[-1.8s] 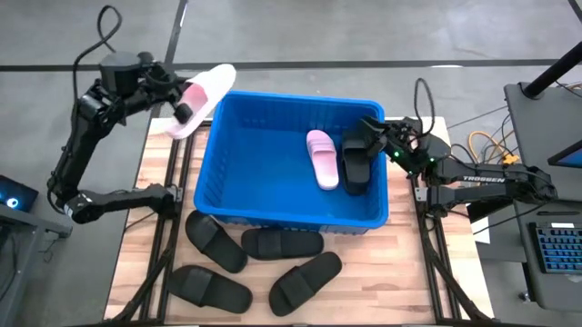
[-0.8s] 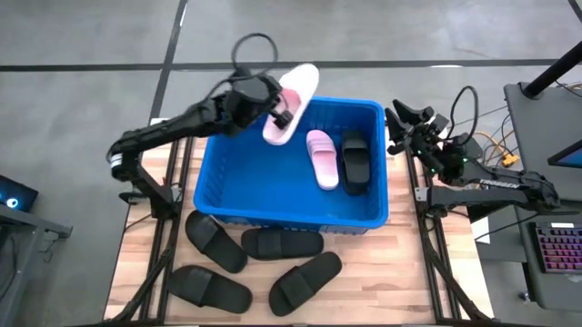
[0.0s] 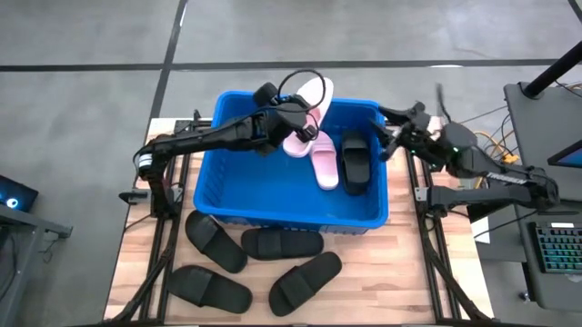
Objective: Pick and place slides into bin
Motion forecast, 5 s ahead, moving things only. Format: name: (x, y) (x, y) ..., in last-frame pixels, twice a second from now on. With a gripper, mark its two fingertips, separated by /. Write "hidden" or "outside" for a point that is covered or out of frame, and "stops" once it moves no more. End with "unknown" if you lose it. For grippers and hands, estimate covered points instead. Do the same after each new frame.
pink slide sandal: (308, 116) (307, 117) (307, 115) (306, 111) (307, 109) (307, 108) (312, 107) (327, 123) (328, 135) (326, 146) (326, 149)
left gripper: (309, 110)/(306, 115) (308, 111)/(306, 116) (308, 108)/(306, 114) (307, 105)/(304, 110) (307, 104)/(305, 110) (309, 101)/(307, 113) (304, 88)/(307, 114) (260, 68)/(280, 86) (245, 66)/(267, 81) (235, 66)/(257, 81) (233, 67)/(255, 81)
right gripper: (369, 120)/(376, 106) (336, 112)/(343, 96) (317, 117)/(323, 98) (311, 117)/(316, 98) (310, 115)/(315, 100) (313, 113)/(315, 105) (318, 113)/(320, 106) (326, 115)/(326, 109) (326, 126)/(326, 121) (324, 139)/(325, 134) (325, 142)/(326, 136)

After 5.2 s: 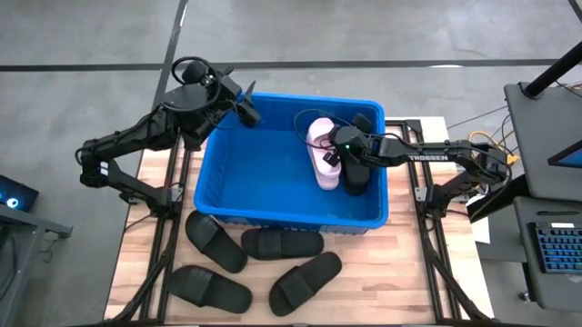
left gripper: (234, 67)/(256, 81) (236, 68)/(256, 82) (236, 68)/(256, 82) (236, 68)/(256, 82) (236, 68)/(256, 82) (236, 69)/(255, 83) (236, 70)/(253, 87) (233, 82)/(244, 104) (242, 123)/(246, 144) (257, 174)/(251, 186) (263, 220)/(246, 223)
right gripper: (324, 142)/(325, 136) (323, 147)/(324, 142) (323, 146)/(324, 141) (323, 145)/(324, 139) (324, 143)/(324, 137) (325, 143)/(324, 134) (327, 145)/(326, 127) (333, 145)/(330, 127) (345, 129)/(345, 117) (358, 133)/(360, 121) (367, 153)/(367, 135)

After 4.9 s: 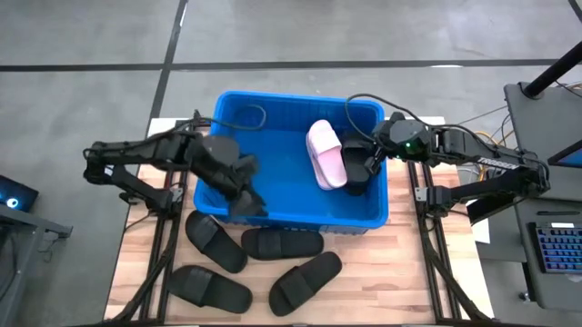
black slide sandal: (216, 242) (216, 242) (216, 242) (216, 242) (216, 242) (216, 242) (217, 244) (222, 253) (237, 251) (258, 240) (266, 201)
left gripper: (267, 213)/(252, 216) (248, 241)/(228, 243) (242, 251)/(222, 251) (233, 246)/(211, 255) (228, 242)/(209, 252) (222, 238)/(207, 248) (219, 236)/(206, 246) (222, 243)/(214, 248) (235, 239)/(230, 244) (254, 230)/(250, 235) (261, 191)/(258, 196)

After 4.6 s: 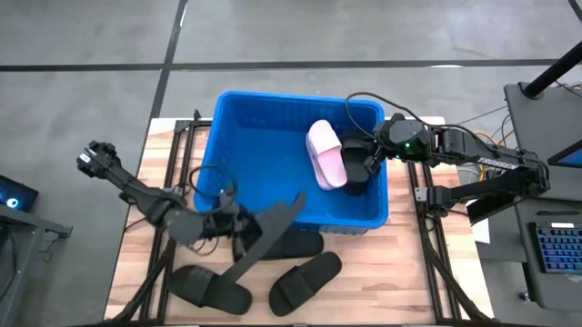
black slide sandal: (262, 238) (267, 192) (272, 146) (279, 147) (288, 153) (293, 154) (294, 159) (296, 159) stops
left gripper: (258, 228)/(255, 233) (262, 181)/(259, 187) (266, 135)/(264, 141) (276, 135)/(274, 141) (288, 141)/(287, 148) (294, 143)/(293, 149) (296, 149)/(295, 154) (299, 149)/(298, 155) (301, 148)/(300, 154) (304, 141)/(303, 158) (305, 134)/(303, 154)
right gripper: (367, 152)/(367, 134) (364, 148)/(365, 132) (362, 144)/(363, 129) (363, 130)/(365, 115) (374, 114)/(378, 101) (381, 106)/(389, 96) stops

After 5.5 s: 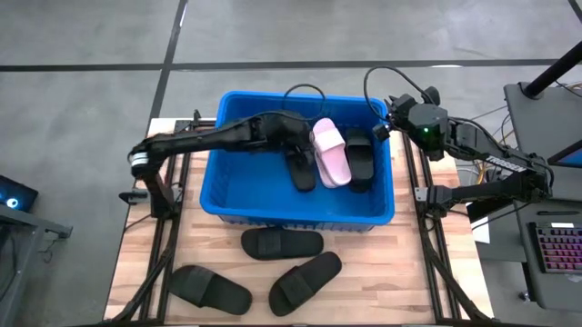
left gripper: (307, 126)/(305, 150) (302, 145)/(296, 167) (297, 188)/(286, 207) (292, 223)/(276, 241) (286, 232)/(272, 250) (282, 236)/(265, 251) (274, 240)/(254, 251) (248, 257)/(226, 265) (224, 271)/(203, 277) (215, 272)/(198, 277) (206, 272)/(194, 276)
right gripper: (384, 104)/(391, 95) (383, 105)/(390, 96) (375, 112)/(383, 103) (369, 117)/(377, 108) stops

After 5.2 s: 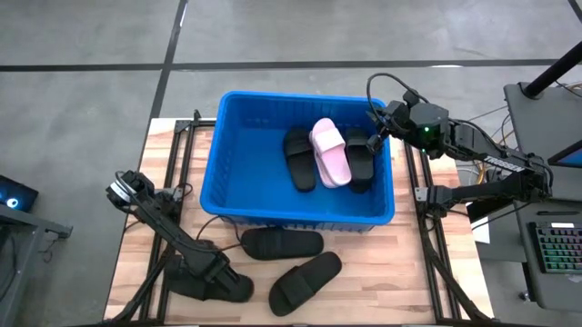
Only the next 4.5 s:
black slide sandal: (209, 282) (211, 276) (221, 279) (236, 274) (253, 227) (276, 168) (294, 146) (297, 154) stops
left gripper: (203, 272)/(192, 276) (201, 270)/(195, 273) (216, 269)/(211, 273) (236, 261)/(232, 266) (253, 215)/(250, 221) (274, 155)/(273, 161) (294, 133)/(293, 139) (297, 142)/(296, 148) stops
right gripper: (366, 114)/(376, 105) (366, 113)/(376, 104) (367, 111)/(376, 103) (369, 108)/(377, 100) (371, 103)/(379, 96) (379, 89)/(386, 84) (390, 78)/(397, 72) stops

